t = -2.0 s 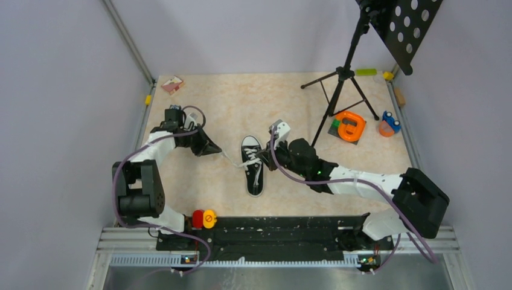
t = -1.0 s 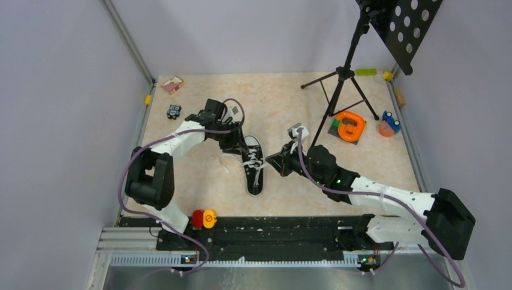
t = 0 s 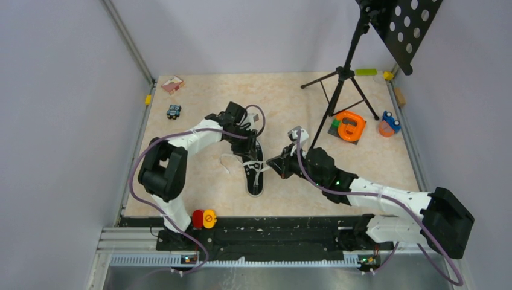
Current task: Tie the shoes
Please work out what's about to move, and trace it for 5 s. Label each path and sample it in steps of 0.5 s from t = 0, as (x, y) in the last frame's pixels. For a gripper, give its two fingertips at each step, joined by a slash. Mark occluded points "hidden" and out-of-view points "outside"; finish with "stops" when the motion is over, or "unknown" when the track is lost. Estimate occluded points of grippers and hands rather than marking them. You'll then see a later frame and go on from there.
robot's right gripper: (268, 161)/(268, 161) (268, 160)/(268, 160) (268, 160)/(268, 160) (269, 160)/(269, 160) (269, 161)/(269, 161) (269, 161)/(269, 161) (269, 161)/(269, 161) (269, 161)/(269, 161) (269, 161)/(269, 161) (270, 167)/(270, 167) (266, 172)/(266, 172)

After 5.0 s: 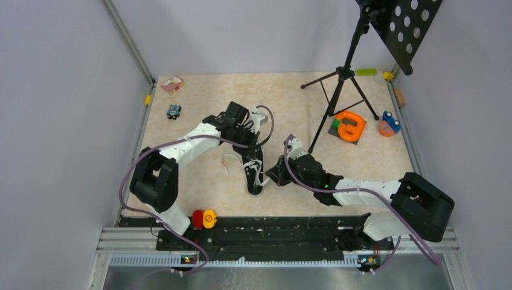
robot's right gripper: (266, 172)/(266, 172) (267, 170)/(267, 170) (267, 170)/(267, 170) (268, 170)/(268, 170) (268, 170)/(268, 170) (266, 170)/(266, 170) (265, 169)/(265, 169) (262, 165)/(262, 165) (277, 169)/(277, 169) (282, 170)/(282, 170) (282, 170)/(282, 170)

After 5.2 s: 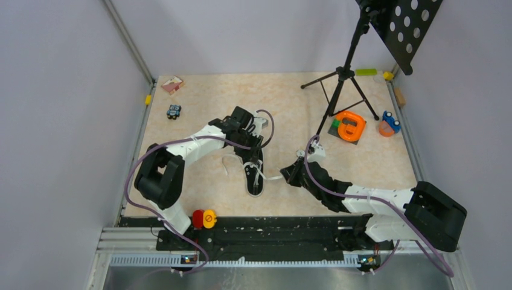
robot's right gripper: (282, 170)/(282, 170) (278, 170)/(278, 170) (263, 165)/(263, 165) (260, 162)/(260, 162) (256, 159)/(256, 159) (258, 157)/(258, 157) (256, 155)/(256, 155) (256, 158)/(259, 160) (260, 159)/(263, 162) (263, 162)/(271, 164) (265, 171)/(272, 171)

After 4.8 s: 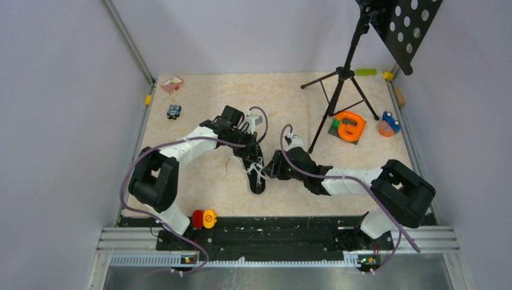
robot's left gripper: (258, 161)/(258, 161) (258, 161)/(258, 161) (258, 162)/(258, 162) (258, 162)/(258, 162) (259, 163)/(259, 163) (259, 164)/(259, 164) (254, 164)/(264, 166) (254, 147)/(267, 151) (219, 150)/(235, 142) (210, 151)/(227, 143) (210, 153)/(228, 145)
robot's right gripper: (265, 169)/(272, 169) (266, 170)/(267, 170) (263, 166)/(263, 166) (258, 163)/(258, 163) (257, 163)/(263, 164) (265, 163)/(271, 164) (275, 158)/(283, 158) (266, 149)/(274, 148) (252, 151)/(259, 148) (248, 161)/(254, 156) (250, 159)/(254, 156)

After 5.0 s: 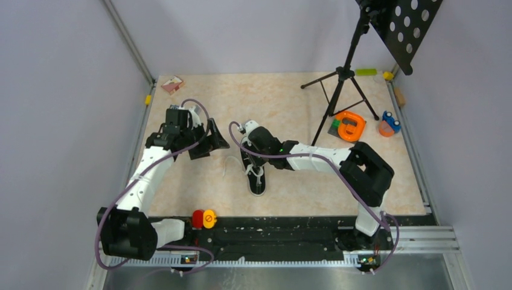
robot's left gripper: (210, 153)/(228, 146) (210, 155)/(228, 147) (215, 164)/(230, 159) (222, 167)/(226, 166) (211, 153)/(211, 153) (202, 167)/(202, 167) (198, 170)/(198, 170) (214, 167)/(214, 167) (236, 154)/(236, 154) (274, 142)/(275, 142) (247, 134)/(260, 133)
robot's right gripper: (250, 159)/(254, 156) (254, 155)/(254, 155) (267, 148)/(267, 148) (268, 150)/(268, 150) (279, 136)/(279, 136) (285, 133)/(285, 133) (291, 135)/(291, 135) (252, 115)/(252, 115) (239, 127)/(253, 126) (308, 125)/(329, 128) (317, 142)/(338, 145)

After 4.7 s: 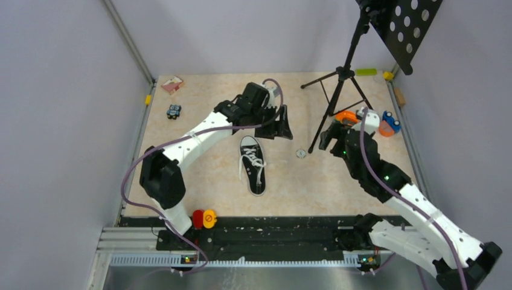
robot's left gripper: (275, 137)/(291, 137) (225, 146)/(238, 144) (227, 173)/(242, 171) (230, 172)/(242, 171) (226, 168)/(235, 167) (228, 171)/(228, 171) (227, 154)/(227, 154) (228, 159)/(228, 159) (228, 161)/(228, 161) (223, 164)/(223, 164) (216, 156)/(216, 156)
robot's right gripper: (323, 133)/(344, 138) (309, 149)/(329, 151) (301, 150)/(321, 151) (303, 149)/(323, 151) (306, 148)/(326, 151) (294, 159)/(313, 166) (292, 161)/(304, 175) (288, 158)/(295, 172) (288, 155)/(292, 165) (293, 158)/(293, 158) (302, 150)/(302, 150)

